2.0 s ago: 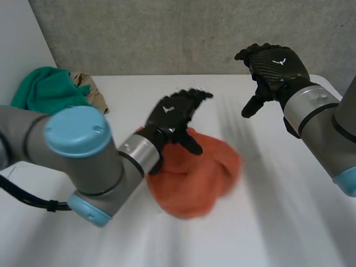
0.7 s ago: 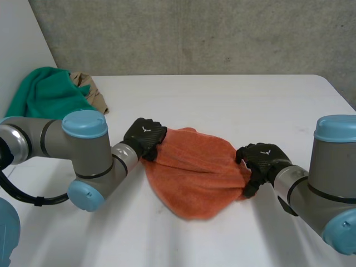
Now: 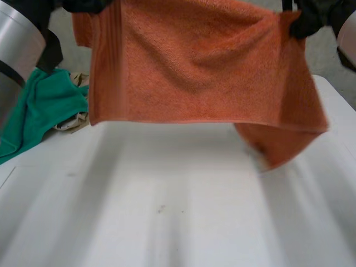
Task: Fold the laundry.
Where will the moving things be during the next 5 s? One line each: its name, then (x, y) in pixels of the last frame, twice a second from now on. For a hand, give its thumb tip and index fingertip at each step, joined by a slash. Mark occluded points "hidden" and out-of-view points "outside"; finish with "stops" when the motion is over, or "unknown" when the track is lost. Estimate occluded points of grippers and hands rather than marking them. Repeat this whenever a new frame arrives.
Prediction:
orange towel: (203, 71) (189, 145) (197, 145) (201, 145) (203, 145) stops
left robot hand: (96, 10)/(108, 1) (111, 107)/(115, 85) (111, 156)/(122, 122) (108, 178)/(122, 140) (106, 175)/(119, 141) (106, 168)/(119, 140) (107, 164)/(118, 139) (107, 163)/(118, 139) (108, 161)/(118, 139) (109, 163)/(120, 140) (110, 167)/(123, 142)
right robot hand: (295, 33)/(295, 16) (219, 129)/(203, 93) (285, 157)/(265, 121) (303, 160)/(290, 138) (301, 153)/(295, 141) (308, 152)/(301, 140) (309, 152)/(303, 140) (308, 155)/(301, 142) (306, 158)/(300, 143) (305, 160)/(299, 144) (304, 161)/(299, 145)

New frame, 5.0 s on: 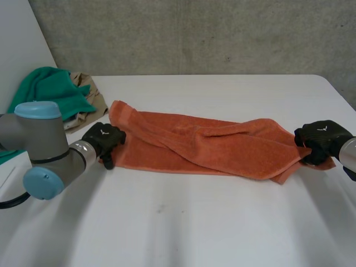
orange towel: (205, 146) (205, 146) (205, 146) (205, 146) (212, 144) (214, 140) (210, 140) (204, 141) (199, 142) (200, 145) (202, 148)
left robot hand: (110, 167)/(123, 142) (112, 162)/(121, 143) (113, 162)/(121, 147) (112, 162)/(119, 147) (103, 146)/(111, 134) (73, 119)/(80, 107) (71, 133)/(79, 120) (77, 156)/(87, 142) (84, 179)/(95, 165) (89, 168)/(100, 144) (94, 157)/(105, 122)
right robot hand: (304, 161)/(299, 145) (303, 162)/(298, 146) (302, 162)/(297, 146) (301, 163)/(297, 147) (306, 160)/(300, 146) (345, 121)/(337, 111) (347, 128)/(334, 116) (337, 148)/(320, 133) (327, 169)/(305, 149) (327, 158)/(306, 131) (326, 148)/(307, 113)

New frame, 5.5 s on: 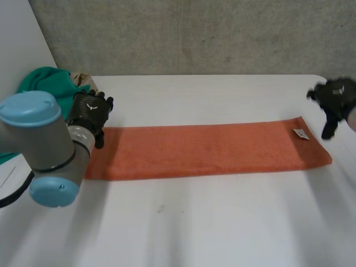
orange towel: (204, 150) (204, 150) (205, 150) (217, 151) (247, 153) (242, 150) (215, 154) (209, 156) (198, 151) (190, 157) (188, 159)
left robot hand: (100, 146)/(111, 100) (104, 153)/(115, 106) (103, 154)/(115, 107) (103, 155)/(115, 107) (103, 155)/(115, 108) (102, 152)/(113, 104) (109, 150)/(122, 101) (142, 147)/(158, 98) (130, 142)/(144, 89) (158, 144)/(171, 91) (164, 174)/(175, 126)
right robot hand: (325, 137)/(309, 95) (330, 170)/(315, 146) (336, 166)/(323, 146) (331, 171)/(314, 137) outside (267, 111)/(248, 87) (202, 158)/(175, 126) (257, 177)/(241, 156) (220, 161)/(197, 137) (213, 155)/(196, 112) (220, 169)/(205, 127)

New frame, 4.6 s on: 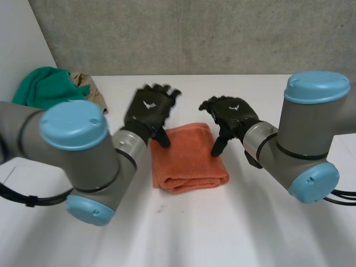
orange towel: (188, 159) (188, 159) (187, 159) (185, 159) (186, 154) (309, 105) (337, 116) (337, 116) hidden (337, 116) (337, 116)
green towel: (42, 108) (42, 108) (42, 108) (42, 108) (42, 108) (42, 108) (42, 108) (42, 108) (42, 108) (67, 118) (129, 141)
left robot hand: (166, 145)/(179, 92) (164, 181)/(174, 135) (166, 150)/(197, 93) (167, 145)/(202, 87) (166, 147)/(202, 90) (168, 149)/(204, 92) (170, 151)/(205, 93) (134, 123)/(156, 66) (72, 101)/(77, 54) (82, 126)/(90, 87) (140, 131)/(152, 80)
right robot hand: (215, 154)/(200, 108) (222, 172)/(206, 132) (228, 187)/(221, 144) (211, 184)/(209, 147) (209, 162)/(206, 137) (323, 100)/(330, 85) outside outside (235, 140)/(215, 94) (231, 185)/(207, 141) (253, 167)/(235, 121)

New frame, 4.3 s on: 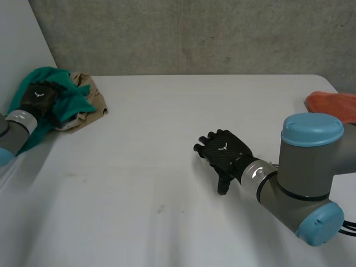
green towel: (42, 108) (104, 132) (166, 155) (203, 169) (203, 169) (202, 167) (202, 158) (209, 149) (213, 145) stops
left robot hand: (58, 125)/(65, 89) (117, 129)/(127, 83) (175, 133)/(189, 77) (189, 136)/(204, 78) (135, 136)/(150, 89) (103, 135)/(118, 96) (101, 136)/(115, 97) (103, 145)/(117, 110) (102, 151)/(118, 119) (99, 147)/(114, 117) (96, 139)/(107, 112)
right robot hand: (222, 192)/(195, 149) (244, 174)/(224, 129) (266, 156)/(253, 110) (267, 166)/(256, 117) (237, 219)/(220, 166) (225, 240)/(206, 194) (259, 199)/(243, 172) (291, 154)/(274, 129) (296, 139)/(283, 115) (299, 139)/(286, 115) (302, 141)/(287, 116)

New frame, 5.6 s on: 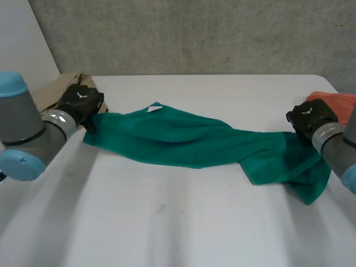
green towel: (211, 146) (214, 149) (212, 150) (213, 152) (202, 163) (154, 118) (156, 111) (152, 106) (148, 118) (144, 122) (142, 122)
left robot hand: (92, 131)/(100, 107) (106, 172)/(125, 132) (105, 172)/(118, 147) (98, 146)/(107, 132) (79, 140)/(89, 120) (67, 63)/(74, 42) (84, 75)/(89, 50) (90, 32)/(93, 10) (80, 14)/(85, 0) (68, 19)/(68, 3) (66, 23)/(66, 7)
right robot hand: (305, 144)/(289, 118) (299, 157)/(278, 131) (295, 167)/(275, 142) (295, 166)/(275, 141) (316, 143)/(291, 118) (323, 58)/(306, 26) (264, 136)/(250, 95) (202, 155)/(199, 115) (199, 138)/(196, 111) (226, 130)/(215, 112) (215, 170)/(199, 139)

